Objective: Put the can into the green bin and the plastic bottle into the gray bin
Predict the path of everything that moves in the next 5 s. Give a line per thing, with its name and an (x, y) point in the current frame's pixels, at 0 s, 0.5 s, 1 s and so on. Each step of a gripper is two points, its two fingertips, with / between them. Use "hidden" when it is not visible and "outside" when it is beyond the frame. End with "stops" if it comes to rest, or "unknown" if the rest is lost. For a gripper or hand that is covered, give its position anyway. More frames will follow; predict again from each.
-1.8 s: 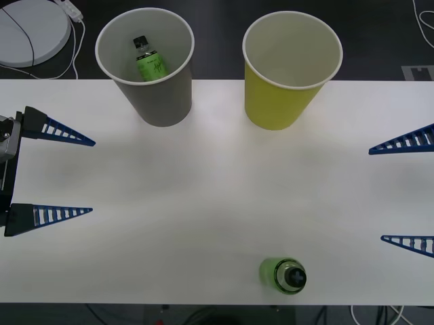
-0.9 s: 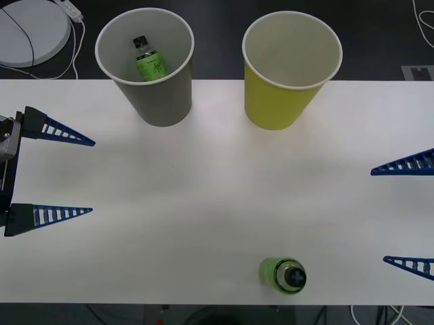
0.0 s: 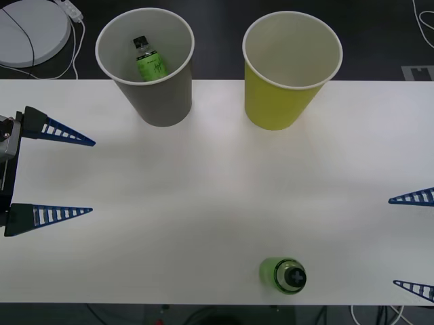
robot's right gripper: (398, 279)/(392, 203) (413, 287)/(408, 215) (427, 307)/(423, 238) (412, 314)/(407, 248) (379, 310)/(377, 249) (350, 306)/(350, 246) (337, 304)/(336, 245) (315, 300)/(315, 242) (300, 303)/(300, 245) (293, 308)/(292, 249) (279, 306)/(279, 248)

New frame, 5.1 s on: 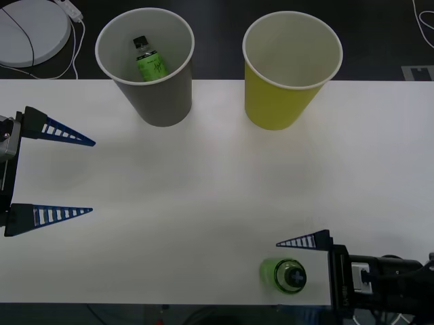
green-labeled plastic bottle: (283, 275) (284, 274) (286, 274) (287, 272) (291, 263) (295, 254) (297, 245) (296, 235) (294, 225) (292, 212) (285, 194)
robot's right gripper: (278, 306)/(278, 249) (270, 306)/(270, 248) (268, 295)/(268, 256) (269, 281)/(269, 267) (275, 272)/(275, 258) (276, 262)/(279, 248) (272, 246)/(277, 233) (262, 233)/(269, 220) (260, 214)/(269, 202) (274, 200)/(283, 191) (263, 183)/(273, 175)

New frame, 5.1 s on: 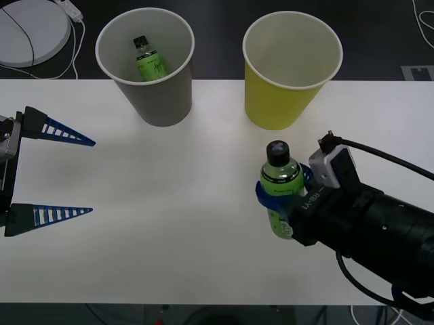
green-labeled plastic bottle: (283, 192) (263, 171) (237, 145) (216, 125) (204, 104) (194, 85) (184, 64) (181, 46) (176, 32) (165, 20) (154, 8)
robot's right gripper: (261, 181)/(271, 172) (241, 160)/(251, 151) (211, 133)/(223, 124) (185, 113)/(198, 104) (183, 93)/(195, 86) (172, 74)/(185, 68) (160, 54)/(173, 50) (164, 39)/(177, 36) (162, 19)/(176, 17) (150, 8)/(163, 6) (138, 0)/outside

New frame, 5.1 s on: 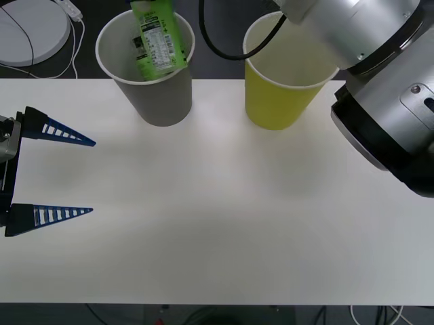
green-labeled plastic bottle: (152, 7) (142, 8) (138, 5) (147, 44) (161, 51) stops
robot's right gripper: (137, 0)/outside outside outside outside outside (95, 2)/outside (103, 10)/outside (125, 37)/(178, 15) (149, 69)/(196, 38) (178, 101)/(222, 63) (187, 116)/(229, 78)

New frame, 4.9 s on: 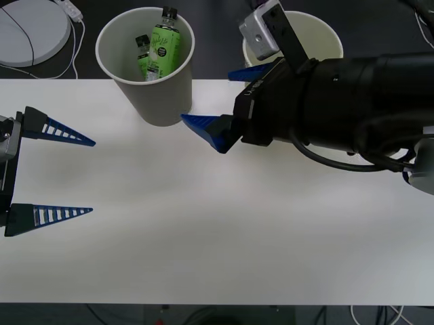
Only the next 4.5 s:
robot's right gripper: (186, 116)/(228, 78) (197, 123)/(239, 82) (199, 127)/(238, 82) (226, 162)/(248, 111) (273, 186)/(279, 130) (324, 203)/(316, 143) (361, 219)/(343, 146) (389, 232)/(364, 153) (394, 231)/(373, 150) (393, 230)/(373, 152)

